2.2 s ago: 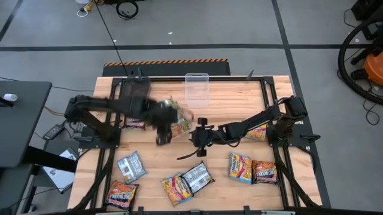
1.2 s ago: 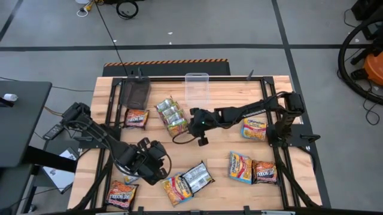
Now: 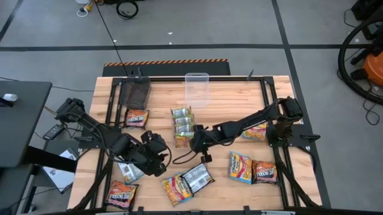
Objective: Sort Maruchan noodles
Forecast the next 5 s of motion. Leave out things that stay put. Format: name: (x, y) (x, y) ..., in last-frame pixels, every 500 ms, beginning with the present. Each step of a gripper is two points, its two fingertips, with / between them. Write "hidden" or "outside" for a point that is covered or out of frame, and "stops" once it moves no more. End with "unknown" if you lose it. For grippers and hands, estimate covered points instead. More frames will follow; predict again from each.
blue and yellow Maruchan packet: (177, 189) (177, 189) (177, 189) (177, 189) (177, 189) (178, 191) (160, 171) (136, 145) hidden hidden (137, 81)
robot's left gripper: (167, 150)/(169, 155) (168, 149)/(170, 154) (168, 156)/(170, 161) (171, 179)/(173, 184) (172, 174)/(175, 182) (172, 180)/(174, 187) (167, 179)/(167, 179) (147, 141)/(147, 142) (139, 95)/(139, 95) (135, 73)/(135, 73) (138, 74)/(138, 74)
robot's right gripper: (192, 150)/(192, 148) (195, 151)/(195, 150) (197, 149)/(197, 145) (212, 168)/(212, 163) (222, 183)/(222, 178) (231, 198)/(231, 192) (241, 192)/(240, 187) (231, 181)/(231, 176) (227, 161)/(227, 157) (230, 152)/(231, 148) (233, 152)/(234, 148)

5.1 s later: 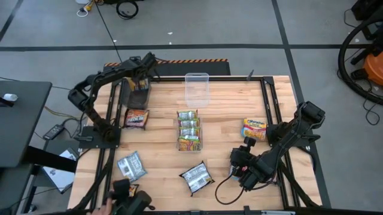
blue and silver Maruchan packet: (132, 167) (132, 167) (132, 167) (132, 167) hidden (132, 167) (132, 166) (137, 155) (140, 121) (137, 92) (138, 85)
robot's left gripper: (137, 73)/(137, 74) (137, 73)/(138, 75) (136, 73)/(137, 75) (148, 100)/(149, 102) (146, 162)/(147, 166) (134, 176)/(136, 184) (133, 175)/(135, 180) (135, 168)/(135, 168) (142, 112)/(142, 112) (140, 84)/(140, 84) (139, 80)/(139, 80)
robot's right gripper: (232, 152)/(234, 148) (233, 151)/(234, 147) (233, 151)/(235, 147) (231, 149)/(233, 145) (220, 156)/(221, 152) (222, 161)/(224, 157) (223, 162)/(224, 158) (225, 167)/(226, 163) stops

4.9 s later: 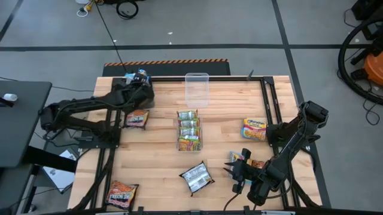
robot's left gripper: (138, 80)/(138, 80) (139, 81)/(139, 81) (141, 80)/(141, 79) (140, 78)/(142, 76) (144, 91)/(146, 91) (146, 98)/(146, 98) (142, 93)/(142, 93) (142, 93)/(144, 93) (142, 88)/(147, 87) (149, 87)/(155, 88) (151, 93)/(155, 97)
robot's right gripper: (224, 168)/(225, 164) (224, 170)/(225, 166) (224, 171)/(225, 166) (225, 172)/(226, 168) (222, 167)/(223, 163) (221, 164)/(221, 160) (221, 164)/(221, 160) (224, 161)/(225, 157) (239, 136)/(242, 130) (242, 127)/(245, 122) (244, 129)/(248, 125)

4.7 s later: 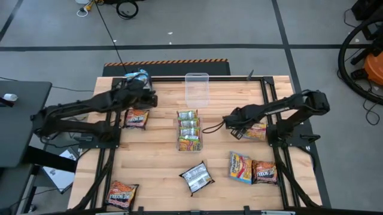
blue and yellow Maruchan packet: (254, 130) (255, 130) (250, 129) hidden (239, 128) (240, 127) (235, 131) (225, 140) (219, 144) (212, 149) (184, 129)
robot's left gripper: (151, 89)/(156, 91) (153, 100)/(156, 105) (157, 119)/(159, 126) (171, 126)/(173, 133) (174, 129)/(176, 138) (174, 129)/(176, 138) (175, 128)/(177, 137) (191, 131)/(193, 142) (215, 142)/(215, 154) (214, 145)/(214, 150) (206, 138)/(206, 139)
robot's right gripper: (242, 127)/(246, 122) (245, 128)/(249, 125) (244, 124)/(244, 124) (226, 125)/(227, 125) (227, 141)/(228, 138) (231, 135)/(235, 129) (236, 131)/(236, 131) (226, 145)/(226, 145) (217, 153)/(217, 152) (214, 147)/(214, 146) (218, 142)/(218, 134)

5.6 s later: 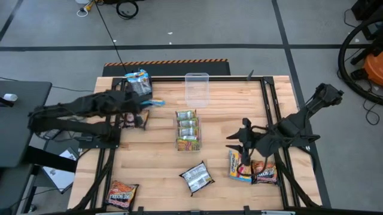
blue and yellow Maruchan packet: (151, 105) (146, 97) (142, 91) (140, 87) stops
blue and yellow Maruchan packet: (241, 166) (241, 166) (241, 166) (241, 166) (241, 166) (241, 166) (241, 166) (241, 165) (241, 161) (239, 156) (237, 152)
robot's left gripper: (153, 102)/(153, 103) (142, 93)/(143, 94) (144, 86)/(144, 87) (141, 83)/(142, 83) (138, 81)/(141, 83) (131, 75)/(135, 78) (140, 71)/(145, 74) (178, 114)/(178, 121) (181, 138)/(180, 145) (186, 141)/(185, 148) (196, 148)/(194, 155)
robot's right gripper: (226, 146)/(227, 139) (223, 150)/(223, 143) (223, 151)/(223, 144) (224, 154)/(224, 147) (224, 154)/(224, 147) (224, 154)/(224, 147) (223, 149)/(223, 142) (236, 184)/(231, 176) (243, 182)/(240, 175) (244, 170)/(243, 164) (240, 163)/(240, 160)

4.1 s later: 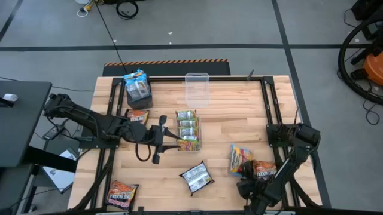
blue and yellow Maruchan packet: (241, 160) (239, 156) (237, 151) (227, 158) (215, 161) (209, 155) (204, 149) (160, 124) (141, 109) (140, 104) (139, 101)
robot's left gripper: (182, 139)/(181, 146) (187, 142)/(186, 149) (197, 148)/(196, 155) (206, 149)/(204, 160) (215, 152)/(212, 165) (214, 157)/(213, 160) (202, 148)/(202, 149) (154, 119)/(154, 120) (136, 104)/(136, 105) (144, 98)/(144, 99) (140, 90)/(140, 90)
robot's right gripper: (242, 179)/(240, 172) (244, 171)/(243, 165) (239, 159)/(239, 159) (234, 158)/(234, 158) (220, 160)/(220, 159) (214, 157)/(214, 156) (220, 151)/(219, 145) (222, 154)/(222, 148) (218, 155)/(218, 149) (214, 155)/(214, 150) (217, 159)/(216, 153)

